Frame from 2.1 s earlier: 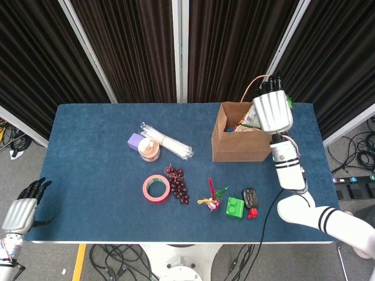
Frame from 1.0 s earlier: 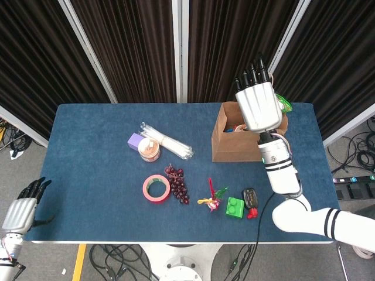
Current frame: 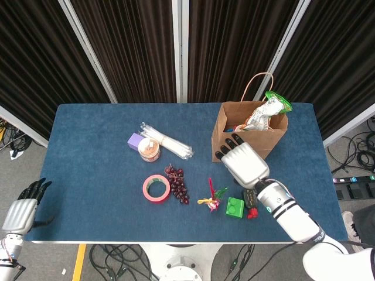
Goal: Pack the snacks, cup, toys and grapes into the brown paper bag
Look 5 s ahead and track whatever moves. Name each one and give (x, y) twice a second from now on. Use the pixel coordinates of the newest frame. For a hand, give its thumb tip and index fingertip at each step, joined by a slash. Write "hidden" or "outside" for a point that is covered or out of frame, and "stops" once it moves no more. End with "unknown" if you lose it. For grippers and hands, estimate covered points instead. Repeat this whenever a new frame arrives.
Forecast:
green toy block: (235, 207) (235, 207) (235, 207) (235, 207) (235, 207) (235, 207) (235, 207) (234, 207) (238, 189) (241, 151) (240, 105)
right robot hand: (236, 181)/(216, 153) (255, 204)/(242, 178) (262, 214)/(250, 186) (249, 217)/(243, 187) (243, 219)/(237, 193) (238, 220)/(232, 194) (233, 219)/(227, 193) (231, 218)/(229, 194) (236, 201)/(232, 175) (240, 164)/(236, 135) (241, 118)/(234, 87)

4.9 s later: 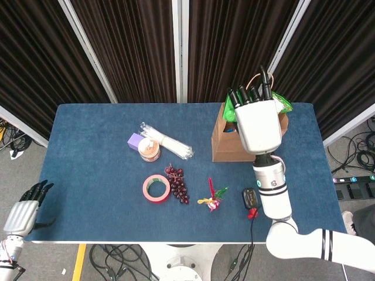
green toy block: (236, 108) (258, 95) (252, 100) (240, 114) (233, 122) stops
left robot hand: (56, 219)/(54, 184) (57, 221)/(56, 186) (57, 221)/(56, 186) (57, 220)/(56, 185) (57, 220)/(56, 185) (57, 220)/(56, 185) (57, 220)/(56, 185) (57, 213)/(55, 179) (57, 207)/(55, 173) stops
right robot hand: (237, 122)/(229, 90) (259, 105)/(256, 76) (254, 109)/(250, 78) (244, 108)/(245, 74) (226, 126)/(223, 90) (227, 169)/(210, 139) (259, 194)/(240, 172) (263, 207)/(249, 197) (260, 208)/(247, 202) (257, 204)/(244, 193) (254, 206)/(237, 195)

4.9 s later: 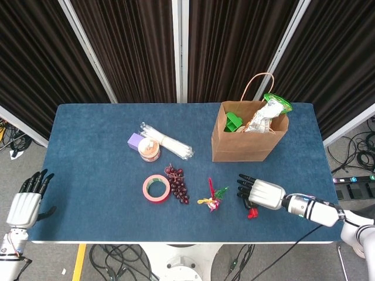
black bottle with red cap: (250, 202) (250, 202) (250, 202) (252, 201) (251, 191) (242, 161) (241, 123) (249, 102) (255, 105) (254, 111) (249, 124)
green and white snack packet: (267, 115) (267, 115) (267, 115) (267, 115) (267, 115) (267, 115) (267, 115) (267, 115) (267, 116) (267, 118) (263, 125)
right robot hand: (254, 205)/(237, 194) (252, 206)/(234, 197) (253, 205)/(236, 198) (256, 204)/(240, 198) (256, 196)/(239, 189) (247, 168)/(226, 157) (245, 130)/(225, 116) (252, 109)/(236, 93) (257, 110)/(244, 93) (256, 111)/(244, 95) (251, 112)/(240, 92)

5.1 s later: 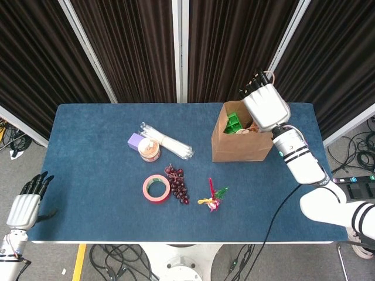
colorful feather shuttlecock: (213, 198) (213, 198) (213, 198) (213, 198) (213, 198) (212, 197) (212, 196) (217, 194) (217, 189) (204, 163) (210, 114)
right robot hand: (251, 112)/(240, 91) (227, 117)/(213, 85) (213, 168)/(193, 140) (229, 197)/(208, 169) (226, 204)/(202, 176) (219, 209)/(195, 183) (219, 208)/(199, 187) (220, 202)/(207, 186) (217, 196)/(208, 181) (202, 173)/(193, 150) (208, 124)/(200, 98)

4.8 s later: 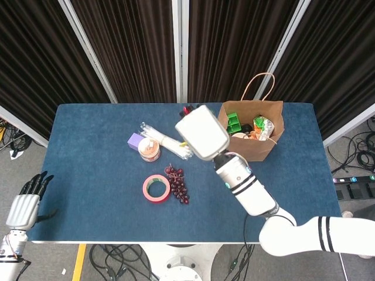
colorful feather shuttlecock: (192, 130) (238, 90) (248, 104) (245, 117) (243, 132) stops
right robot hand: (190, 141)/(180, 115) (236, 100)/(230, 73) (247, 108)/(241, 90) (241, 111)/(232, 86) (241, 113)/(230, 81) (222, 121)/(208, 82) (195, 159)/(174, 124) (195, 183)/(174, 160) (182, 182)/(167, 165) (175, 185)/(160, 171) (176, 186)/(163, 174)

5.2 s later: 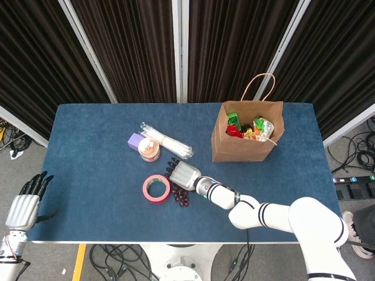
bunch of purple grapes: (179, 187) (181, 189) (184, 187) (187, 182) (174, 165) (189, 119) (236, 105) (262, 107) (259, 114) (250, 120) (248, 122)
right robot hand: (177, 186)/(165, 174) (181, 185)/(173, 176) (184, 184)/(176, 175) (186, 180)/(179, 171) (176, 162)/(168, 153) (195, 116)/(188, 98) (243, 101)/(238, 82) (270, 104)/(264, 88) (268, 110)/(263, 96) (264, 111)/(259, 88) (261, 111)/(256, 77)

